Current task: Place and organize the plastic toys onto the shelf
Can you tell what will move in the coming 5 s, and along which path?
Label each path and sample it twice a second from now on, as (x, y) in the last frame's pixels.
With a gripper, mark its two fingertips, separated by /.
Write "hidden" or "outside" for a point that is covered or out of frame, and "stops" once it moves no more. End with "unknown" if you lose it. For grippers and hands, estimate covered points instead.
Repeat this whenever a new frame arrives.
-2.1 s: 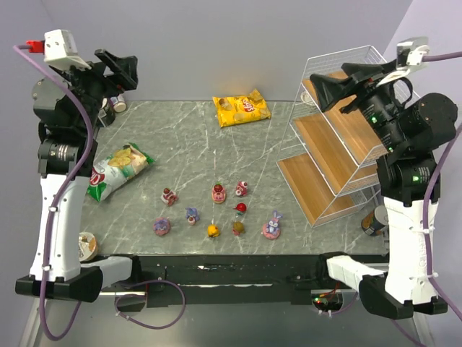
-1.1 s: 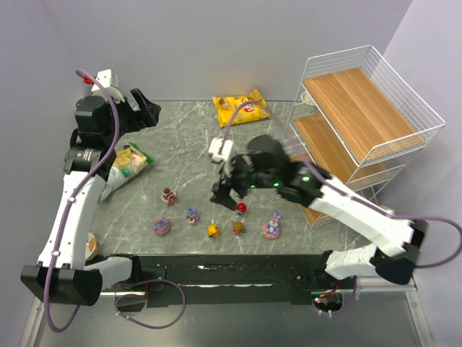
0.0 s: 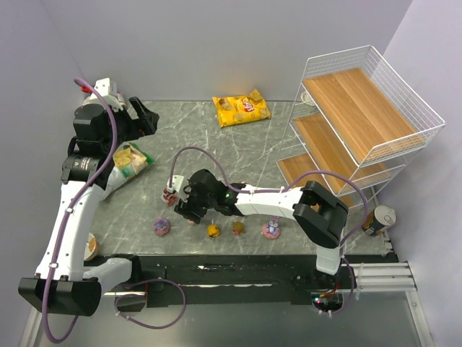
purple bunny toy with cake: (192, 215) (192, 201) (193, 192) hidden (349, 119) hidden hidden hidden hidden hidden hidden
robot's left gripper: (132, 120)/(156, 114) (132, 120)/(156, 114) (126, 114)/(151, 107) (126, 114)/(152, 107) (139, 118)/(162, 111) (152, 123)/(173, 116) stops
robot's right gripper: (184, 217)/(190, 201) (189, 204)/(189, 203) (200, 140)/(200, 140) (300, 84)/(301, 84) (358, 107)/(359, 106) (362, 127)/(363, 126) (366, 115)/(367, 114) (367, 120)/(368, 119) (374, 126)/(375, 125) (369, 123)/(371, 122) (366, 123)/(374, 118)

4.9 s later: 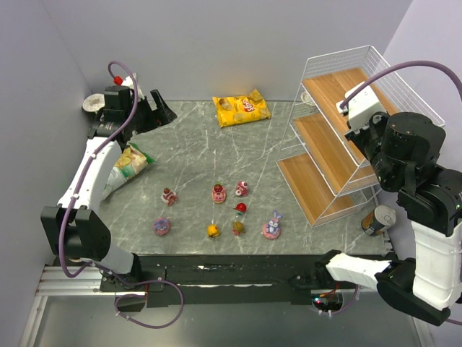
upright purple bunny toy on pink donut: (272, 226) (272, 226) (272, 226) (272, 226) (272, 226) (272, 226) (272, 226) (272, 226) (272, 226) (270, 228) (265, 216)
robot's left gripper: (155, 123)/(175, 115) (155, 123)/(175, 115) (155, 123)/(175, 115) (154, 123)/(175, 115) (148, 121)/(170, 113) (145, 125)/(167, 117) (147, 132)/(169, 124) (148, 133)/(169, 125) (147, 131)/(169, 124) (147, 134)/(169, 126) (148, 135)/(169, 128)
robot's right gripper: (367, 123)/(373, 119) (365, 120)/(378, 113) (364, 116)/(380, 108) (368, 107)/(396, 96) (299, 103)/(323, 84) (242, 177)/(258, 154) (258, 218)/(275, 203) (261, 216)/(277, 206) (262, 218)/(279, 211) (268, 221)/(279, 218) (275, 218)/(276, 218)

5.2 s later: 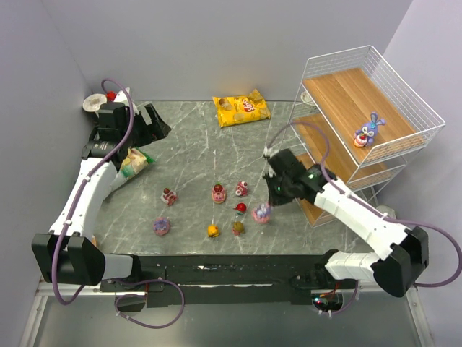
upright purple bunny toy on pink donut: (263, 211) (257, 158) (260, 144) (255, 151) (254, 152) (260, 147) (270, 137) (290, 117) (313, 101) (323, 105) (322, 105)
robot's left gripper: (148, 135)/(169, 128) (149, 133)/(170, 125) (172, 95)/(193, 98) (243, 113)/(256, 138) (262, 136)/(270, 157) (266, 141)/(272, 154) (271, 134)/(277, 147) (296, 103)/(304, 112) (321, 95)/(327, 103) (333, 100)/(337, 110) (328, 95)/(331, 105)
robot's right gripper: (271, 201)/(272, 201) (272, 142)/(272, 142) (274, 135)/(274, 135) (269, 139)/(269, 139) (269, 140)/(269, 140) (271, 139)/(271, 139) (278, 133)/(302, 125) (306, 108)/(336, 102) (327, 132)/(354, 118) (347, 118)/(374, 111) (315, 93)/(344, 89)

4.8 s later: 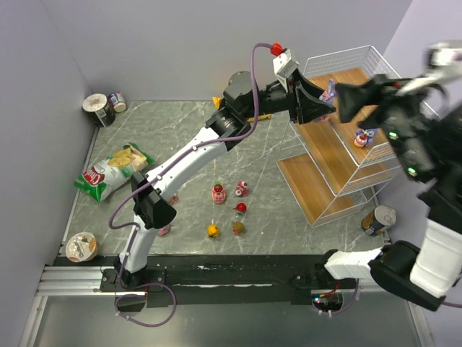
upright purple bunny toy on pink donut: (323, 104) (318, 108) (318, 111) (321, 111) (322, 111) (333, 107) (341, 105) (347, 103) (350, 101) (347, 104) (347, 104)
robot's left gripper: (332, 97)/(335, 107) (326, 102)/(330, 112) (332, 108)/(337, 119) (331, 103)/(336, 115) (327, 99)/(336, 124) (302, 98)/(313, 129) (296, 101)/(307, 132) (298, 107)/(310, 136) stops
robot's right gripper: (333, 81)/(364, 79) (323, 98)/(348, 93) (328, 100)/(357, 95) (321, 95)/(333, 93) (327, 93)/(329, 93) (341, 88)/(343, 87) (351, 84)/(353, 84) (359, 82)/(361, 82) (362, 82)/(364, 81) (358, 86)/(360, 86) (353, 87)/(367, 85)

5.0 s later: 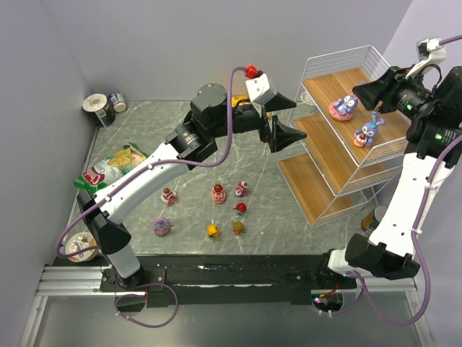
round purple and pink donut toy: (162, 226) (162, 226) (162, 226) (162, 226) (162, 226) (162, 226) hidden (200, 195) (212, 202) (218, 215) (217, 220)
robot's left gripper: (296, 105)/(307, 134) (292, 101)/(306, 128) (203, 112)/(227, 114) (153, 178)/(177, 168) (151, 225)/(168, 210) (160, 227)/(169, 218) (168, 219)/(168, 219) (191, 199)/(191, 199) (218, 205)/(218, 205) (217, 217)/(218, 216) (212, 215)/(224, 207)
robot's right gripper: (353, 87)/(367, 85) (356, 75)/(378, 73) (325, 80)/(345, 67) (283, 101)/(299, 83) (265, 109)/(279, 92) (269, 118)/(283, 99) (270, 122)/(285, 102) (263, 129)/(277, 111) (249, 139)/(263, 123) (241, 145)/(257, 133) (229, 163)/(243, 148)

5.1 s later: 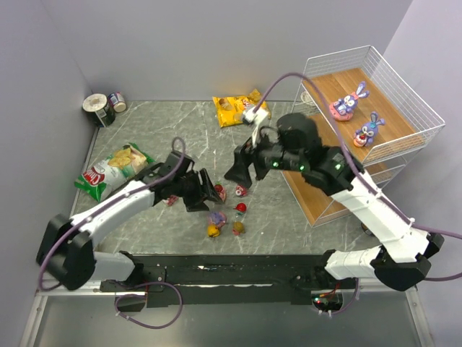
round purple and pink donut toy: (217, 220) (217, 220) hidden hidden (216, 182) (241, 126) (298, 83) (312, 83) (323, 82) stops
robot's left gripper: (208, 207)/(221, 200) (175, 204)/(190, 193) (167, 205)/(182, 193) (164, 207)/(179, 195) (164, 207)/(179, 195) (166, 195)/(181, 185) (168, 192)/(183, 182) (171, 188)/(186, 179) stops
robot's right gripper: (224, 175)/(238, 159) (212, 214)/(227, 198) (206, 224)/(218, 212) (214, 221)/(218, 218) (216, 192)/(219, 189) (244, 127)/(248, 124) (304, 82)/(310, 80) (314, 82)/(319, 79) (326, 81)/(332, 79) stops

